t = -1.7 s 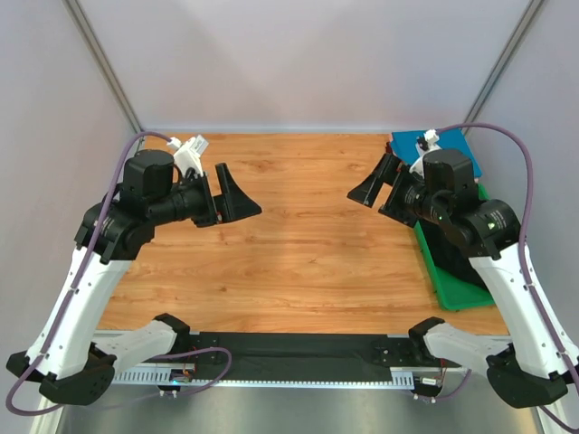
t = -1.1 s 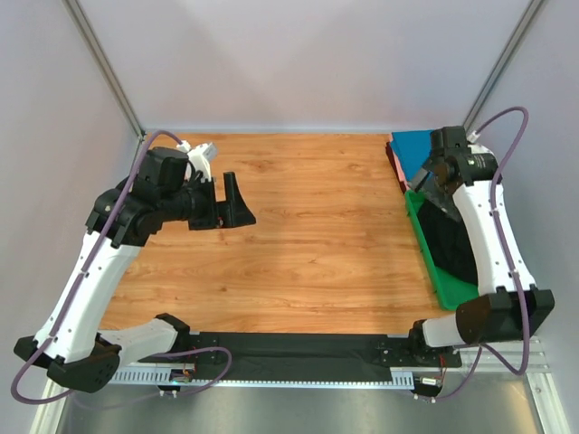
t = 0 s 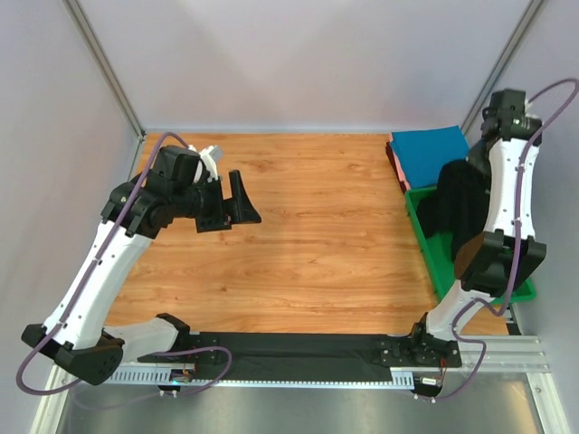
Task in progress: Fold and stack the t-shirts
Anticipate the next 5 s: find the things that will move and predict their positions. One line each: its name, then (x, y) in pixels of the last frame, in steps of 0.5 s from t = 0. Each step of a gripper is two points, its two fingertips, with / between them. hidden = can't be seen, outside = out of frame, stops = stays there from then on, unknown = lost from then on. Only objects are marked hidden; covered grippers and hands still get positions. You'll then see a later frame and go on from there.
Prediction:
black t-shirt: (460, 210) (388, 236) (316, 262) (315, 262) (315, 262) (288, 248) (264, 236) (261, 235) (265, 234) (272, 234) (279, 229)
robot's left gripper: (233, 225)/(260, 218) (231, 215)/(258, 204) (219, 228)/(247, 216) (246, 268)/(272, 259) (247, 291)/(271, 284) (251, 273)/(251, 273) (210, 195)/(220, 192) (237, 252)/(253, 250) (215, 275)/(232, 267) (214, 250)/(228, 245) (222, 195)/(239, 190)
robot's right gripper: (479, 173)/(479, 174) (433, 117)/(433, 117) (323, 231)/(334, 236) (361, 228)/(374, 233) (359, 244)/(371, 249) (363, 241)/(375, 245) (362, 222)/(372, 226) (345, 198)/(353, 202) (342, 198)/(344, 199) (370, 228)/(370, 228) (367, 276)/(367, 276)

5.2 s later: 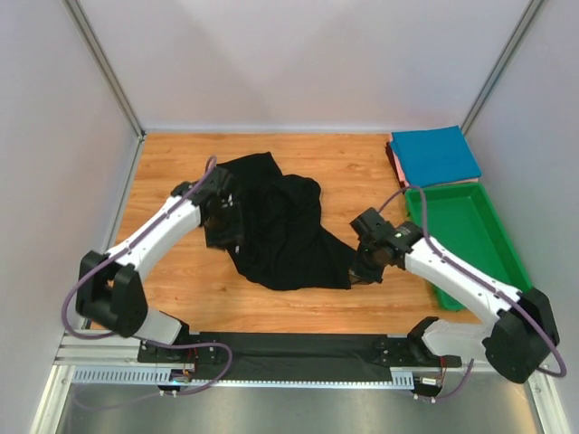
black t-shirt: (280, 228) (280, 230) (280, 230) (276, 226) (269, 223) (273, 229) (277, 236) (273, 235) stops
robot's left gripper: (225, 247)/(242, 243) (262, 281)/(280, 275) (285, 286)/(303, 282) (247, 269)/(263, 264) (226, 256)/(241, 251) (214, 215)/(230, 211) (251, 267)/(269, 266) (231, 263)/(248, 258) (229, 245)/(246, 239) (272, 304)/(283, 295) (288, 319)/(297, 309)
robot's right gripper: (351, 282)/(351, 282) (330, 231)/(342, 235) (361, 227)/(372, 232) (342, 251)/(354, 255) (311, 267)/(321, 268) (334, 267)/(334, 267) (344, 279)/(344, 279) (343, 272)/(351, 273) (342, 261)/(351, 262) (342, 260)/(350, 261) (356, 252)/(364, 254)

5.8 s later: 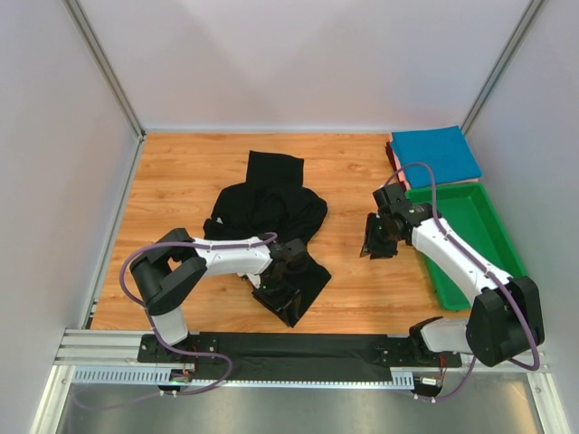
black t-shirt: (271, 234) (270, 232) (270, 230) (269, 229) (270, 233) (270, 233) (270, 233) (269, 232) (264, 229) (256, 223) (255, 222)
robot's left gripper: (287, 324)/(295, 317) (288, 323)/(292, 319) (286, 318)/(286, 318) (258, 296)/(261, 294) (251, 314)/(261, 307) (264, 317)/(275, 311) (260, 319)/(272, 313) (266, 319)/(272, 316) (223, 284)/(223, 284) (194, 283)/(194, 283) (194, 279)/(194, 279)
robot's right gripper: (362, 255)/(370, 257) (363, 255)/(371, 256) (363, 255)/(370, 256) (361, 254)/(368, 256) (360, 254)/(368, 256) (360, 254)/(367, 256) (359, 255)/(366, 257) (359, 256)/(366, 258) (334, 210)/(342, 213) (311, 180)/(318, 184) (314, 174)/(319, 177)

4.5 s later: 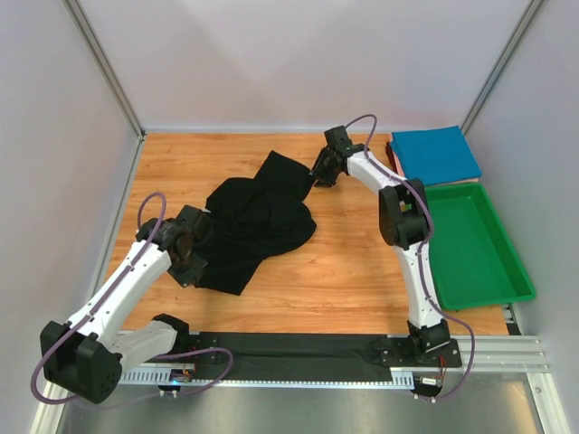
black t-shirt: (255, 222) (255, 222) (266, 213) (294, 190) (276, 211) (287, 198) (286, 232) (289, 232) (290, 225) (295, 204) (295, 212)
robot's left gripper: (194, 281)/(194, 281) (193, 279)/(193, 279) (188, 251)/(188, 251) (165, 156)/(165, 156) (131, 151)/(131, 151) (143, 144)/(143, 144) (169, 256)/(169, 256) (162, 251)/(162, 251) (161, 247)/(161, 247) (142, 190)/(142, 190) (145, 204)/(145, 204)
robot's right gripper: (310, 180)/(317, 184) (315, 174)/(319, 177) (328, 179)/(328, 179) (420, 129)/(420, 129) (410, 149)/(410, 149) (381, 123)/(381, 123) (385, 244)/(390, 247) (351, 220)/(361, 225) (338, 208)/(340, 209) (370, 132)/(370, 132) (387, 138)/(387, 138)

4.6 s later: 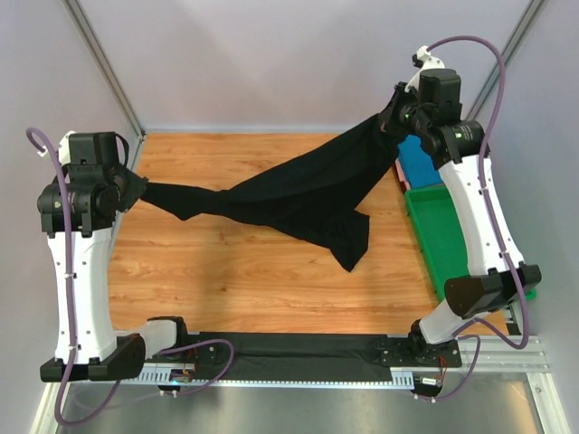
black t-shirt: (299, 195) (294, 219) (299, 225) (299, 225) (298, 225) (295, 225) (293, 225) (297, 226) (302, 248) (298, 234) (283, 168)
robot's left gripper: (138, 187)/(138, 187) (152, 223)/(152, 223) (158, 244)/(158, 244) (162, 241)/(162, 241) (164, 240)/(164, 240) (167, 240)/(167, 240) (167, 186)/(167, 186) (138, 159)/(138, 159) (123, 181)/(123, 181) (137, 102)/(137, 102) (89, 39)/(89, 39)
robot's right gripper: (380, 118)/(380, 118) (388, 163)/(388, 163) (368, 180)/(370, 181) (371, 197)/(380, 200) (365, 214)/(374, 215) (367, 213)/(368, 213) (396, 140)/(396, 140) (433, 154)/(433, 154) (480, 188)/(480, 188) (409, 78)/(409, 78) (463, 41)/(463, 41)

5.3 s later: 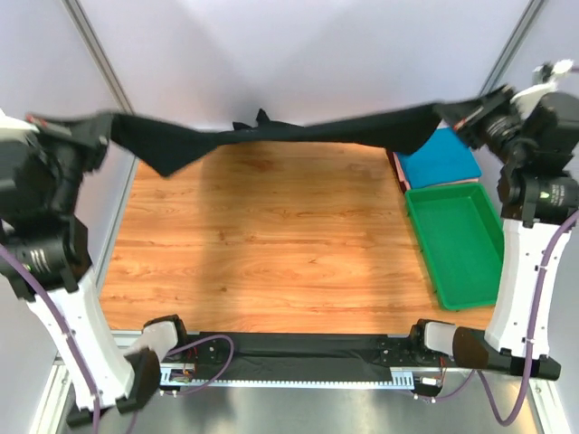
black t-shirt: (276, 135) (280, 197) (284, 222) (284, 222) (284, 220) (286, 217) (287, 214) (288, 212) (288, 213) (287, 216) (287, 218)
robot's left gripper: (107, 111)/(107, 111) (155, 267)/(155, 267) (152, 278)/(152, 278) (159, 272)/(159, 272) (163, 241)/(163, 241) (181, 214)/(181, 214) (190, 200)/(190, 200) (187, 200)/(187, 200) (171, 222)/(171, 222) (162, 244)/(162, 244) (164, 231)/(164, 231)
robot's right gripper: (437, 104)/(437, 104) (397, 252)/(397, 252) (407, 261)/(407, 261) (409, 268)/(409, 268) (412, 252)/(412, 252) (410, 242)/(410, 242) (412, 239)/(412, 239) (409, 236)/(409, 236) (421, 251)/(421, 251) (426, 276)/(426, 276) (418, 263)/(418, 263)

